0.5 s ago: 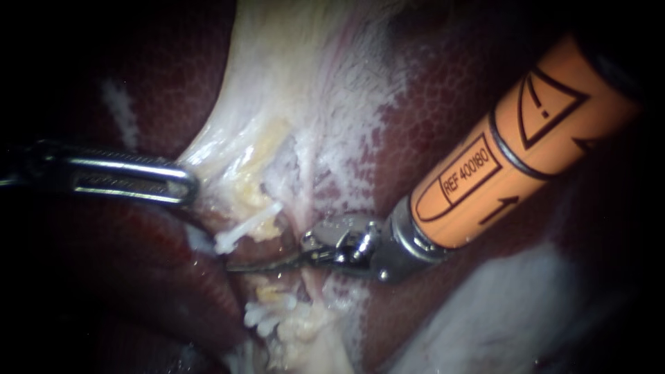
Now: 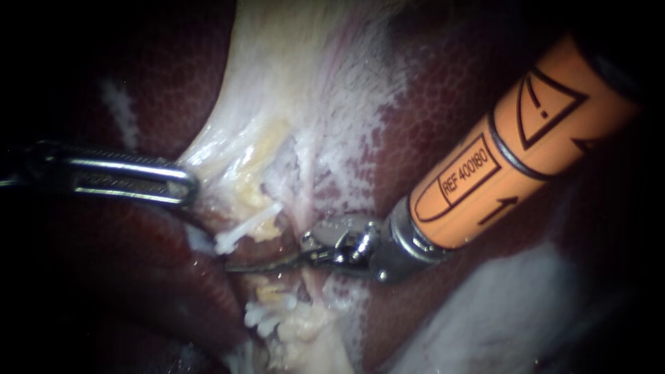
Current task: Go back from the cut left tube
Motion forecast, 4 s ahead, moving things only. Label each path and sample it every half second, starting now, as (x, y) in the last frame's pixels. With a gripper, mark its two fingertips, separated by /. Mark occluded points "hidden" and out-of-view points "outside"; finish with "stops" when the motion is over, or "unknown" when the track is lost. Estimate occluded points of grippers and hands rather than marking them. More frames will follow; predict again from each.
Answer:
pale gallbladder with clipped duct: (276, 108) (276, 108) (276, 108) (276, 108) (276, 108) (276, 108) (276, 108) (282, 108) (296, 109)
left gripper (grasping forceps): (196, 190)/(193, 183) (197, 190)/(194, 183) (197, 191)/(194, 184) (197, 191)/(194, 184) (198, 192)/(195, 184) (198, 192)/(195, 185) (198, 192)/(195, 185) (211, 197)/(208, 189) (259, 207)/(256, 199)
right gripper (curved scissors): (226, 269)/(228, 271) (250, 262)/(259, 277) (274, 256)/(291, 283) (298, 249)/(322, 289) (349, 219)/(371, 273) (378, 203)/(392, 268) (397, 192)/(405, 262) stops

